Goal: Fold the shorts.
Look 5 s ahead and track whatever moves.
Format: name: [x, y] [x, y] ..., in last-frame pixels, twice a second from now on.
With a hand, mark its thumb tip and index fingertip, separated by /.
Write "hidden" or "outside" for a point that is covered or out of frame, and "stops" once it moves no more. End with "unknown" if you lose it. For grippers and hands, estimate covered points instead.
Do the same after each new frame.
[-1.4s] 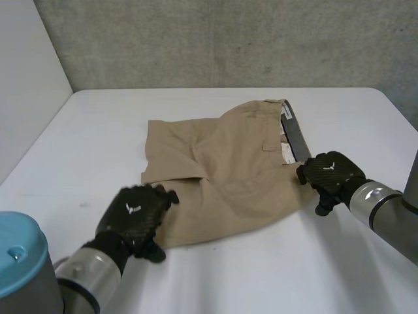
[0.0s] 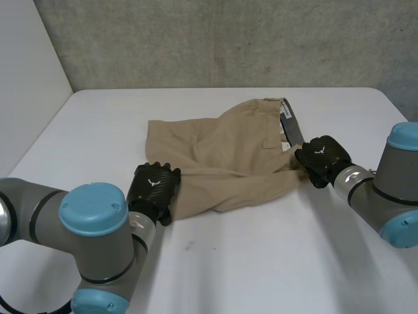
khaki shorts: [225, 160] [215, 160] [205, 160] [199, 159] [202, 164] [201, 162] [201, 165] [223, 192] [229, 196] [233, 186] [236, 176]
left black-gloved robot hand: [167, 221]/[178, 177] [151, 181]/[159, 148] [135, 142]/[139, 119] [135, 112]/[137, 97] [145, 124]/[148, 111] [144, 126]/[146, 113] [126, 150]/[129, 137] [118, 193]/[122, 180] [147, 175]/[152, 160] [158, 162]/[168, 133] [168, 149]/[184, 106]
right black-gloved robot hand: [316, 183]/[298, 158] [303, 203]/[288, 169] [290, 223]/[277, 180] [257, 247]/[243, 202] [250, 234]/[238, 202] [248, 210]/[238, 190] [294, 161]/[284, 144] [345, 145]/[333, 133] [322, 175]/[309, 160] [314, 166]/[301, 138] [306, 156]/[292, 115]

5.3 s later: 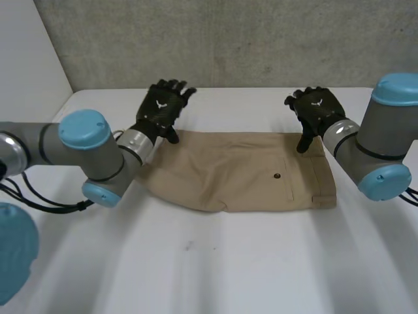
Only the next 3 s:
khaki shorts: [238, 171] [238, 169] [241, 169] [246, 168] [250, 170] [248, 177] [247, 181]
left black-gloved robot hand: [175, 141]/[194, 90] [172, 125]/[187, 80] [167, 138]/[180, 92] [160, 171]/[174, 118] [156, 194]/[171, 136] [160, 182]/[176, 121] [162, 175]/[179, 111]
right black-gloved robot hand: [301, 150]/[287, 102] [312, 128]/[304, 81] [321, 133]/[316, 96] [329, 157]/[325, 133] [324, 178]/[318, 160] [271, 187]/[245, 149] [240, 192]/[202, 142]

